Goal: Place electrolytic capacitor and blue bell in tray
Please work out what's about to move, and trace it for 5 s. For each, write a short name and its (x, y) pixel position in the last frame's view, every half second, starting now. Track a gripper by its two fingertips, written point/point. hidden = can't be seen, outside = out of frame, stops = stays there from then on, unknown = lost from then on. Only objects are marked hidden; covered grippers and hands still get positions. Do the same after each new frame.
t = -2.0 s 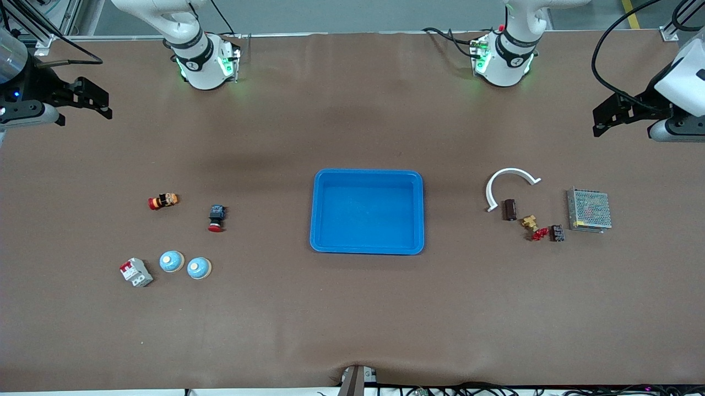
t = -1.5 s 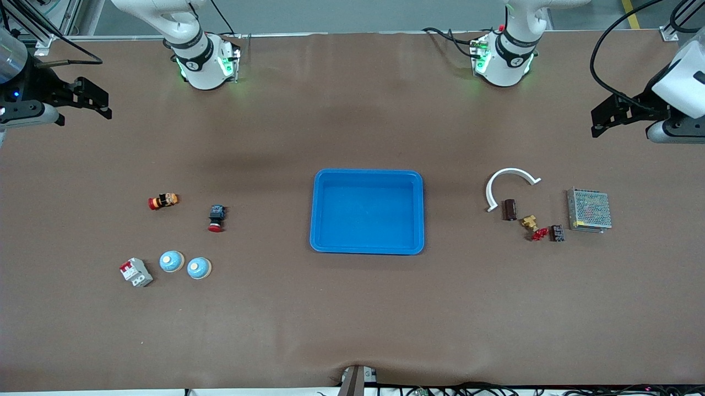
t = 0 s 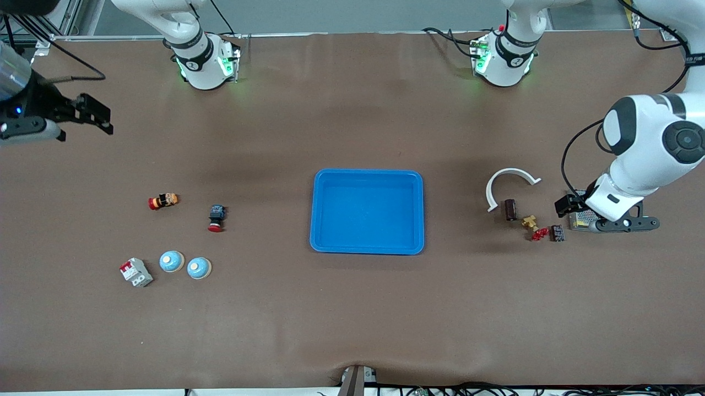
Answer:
black electrolytic capacitor: (557, 233) (557, 233) (557, 233) (557, 233) (557, 233) (557, 233) (556, 232) (519, 224) (466, 212) (436, 205) (405, 198)
robot's left gripper: (561, 214)/(595, 213) (558, 229)/(588, 227) (556, 232)/(579, 230) (552, 233)/(573, 232) (550, 235)/(568, 234) (553, 235)/(563, 235) (558, 240)/(569, 239) (518, 228)/(529, 226) (456, 212)/(466, 208) (410, 198)/(419, 192) (401, 196)/(409, 189)
robot's right gripper: (68, 137)/(111, 131) (88, 199)/(129, 193) (107, 234)/(145, 228) (134, 256)/(168, 251) (155, 266)/(187, 261) (167, 269)/(198, 263) (175, 273)/(206, 265) (179, 274)/(208, 262) stops

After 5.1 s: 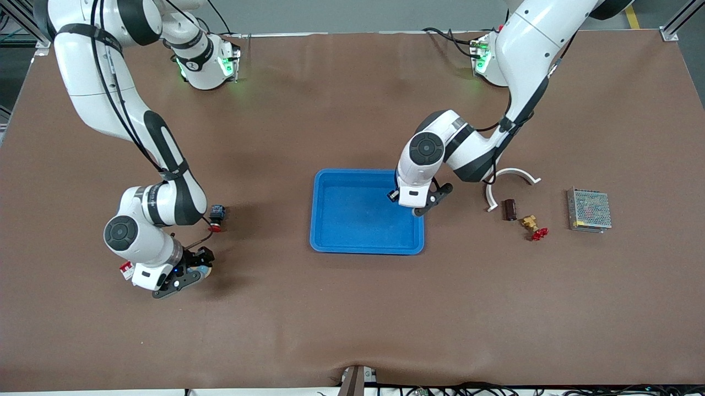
light blue bell: (199, 267) (199, 267) (202, 268) (216, 266) (256, 247) (304, 222) (329, 208) (339, 202) stops
robot's left gripper: (399, 195)/(407, 189) (398, 196)/(406, 190) (392, 203)/(411, 188) (399, 215)/(422, 196) (437, 232)/(464, 213) (479, 234)/(509, 219) (518, 233)/(551, 223) (517, 221)/(548, 213) (508, 208)/(532, 203) (503, 205)/(523, 201) (500, 206)/(517, 202)
robot's right gripper: (184, 276)/(209, 264) (188, 275)/(207, 266) (190, 276)/(209, 267) (205, 270)/(226, 264) (242, 248)/(264, 247) (295, 218)/(317, 220) (320, 201)/(340, 205) (327, 198)/(347, 202) (333, 194)/(352, 198) stops

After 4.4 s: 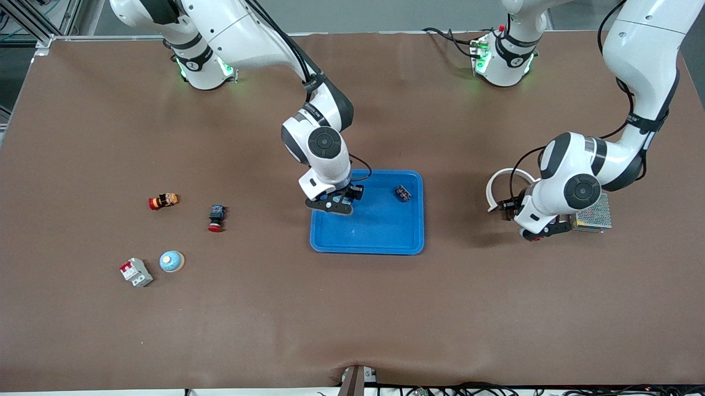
dark brown electrolytic capacitor: (510, 209) (510, 209) (510, 209) (506, 210) (496, 213) (468, 219) (430, 226) (407, 227) stops
robot's left gripper: (504, 205)/(525, 201) (501, 205)/(518, 202) (502, 207)/(517, 204) (506, 209)/(516, 207) (504, 215)/(514, 213) (467, 222)/(476, 217) (424, 223)/(432, 216) (403, 224)/(410, 217) (395, 225)/(402, 219) (391, 232)/(408, 218) (398, 241)/(421, 222)
robot's right gripper: (332, 195)/(351, 198) (333, 195)/(352, 199) (331, 195)/(353, 199) (329, 196)/(356, 201) (293, 207)/(324, 211) (231, 229)/(267, 227) (175, 255)/(211, 248) (147, 275)/(182, 264) (144, 276)/(177, 264) (136, 278)/(167, 263) (144, 277)/(174, 262)

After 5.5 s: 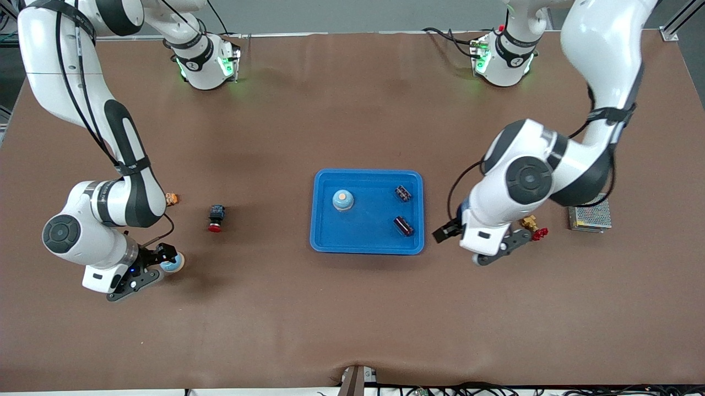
light blue bell: (172, 261) (172, 261) (172, 261) (172, 261) (172, 261) (172, 261) (172, 261) (172, 262) (182, 264) (218, 254) (255, 243)
robot's left gripper: (442, 236)/(472, 219) (503, 222)/(539, 210) (541, 207)/(582, 196) (567, 190)/(611, 181) (597, 170)/(645, 163) (615, 146)/(666, 142) (610, 134)/(661, 133) (610, 129)/(660, 128) (609, 128)/(659, 127) (608, 128)/(657, 127) (600, 129)/(648, 129)
robot's right gripper: (143, 276)/(173, 261) (147, 274)/(175, 259) (150, 274)/(178, 258) (153, 272)/(181, 257) (156, 271)/(183, 256) (156, 270)/(184, 255) (162, 269)/(181, 258) (162, 269)/(181, 258) (164, 273)/(184, 262) (185, 267)/(207, 258) (229, 253)/(252, 250)

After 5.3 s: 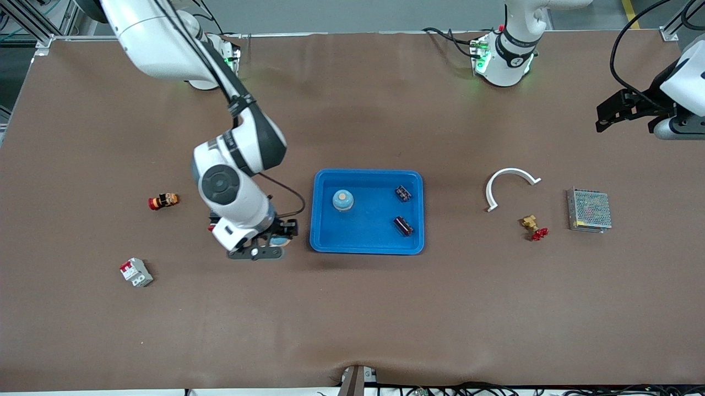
light blue bell: (279, 236) (300, 233) (322, 230) (335, 227) stops
robot's right gripper: (268, 236)/(291, 235) (305, 227)/(327, 229) (320, 229)/(340, 231) (325, 225)/(346, 226) (327, 226)/(347, 227) (324, 226)/(350, 228) (317, 223)/(347, 226) (297, 178)/(333, 182) (250, 134)/(290, 136) (199, 125)/(241, 125) (137, 120)/(181, 116)

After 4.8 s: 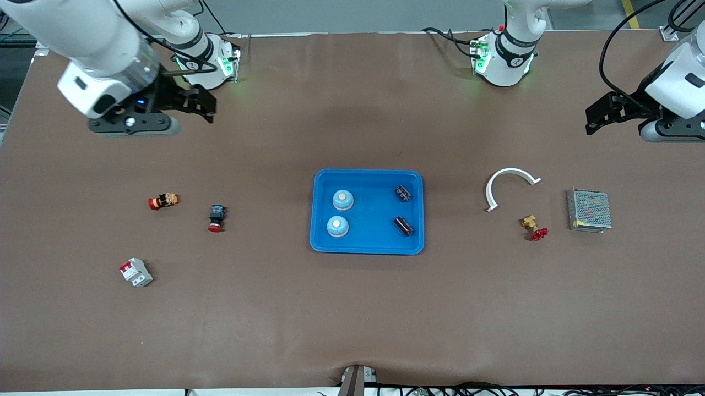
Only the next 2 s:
robot's right gripper: (169, 121)/(212, 119) (117, 121)/(160, 117) (72, 125)/(114, 123) (52, 126)/(94, 125) (44, 124)/(87, 124)

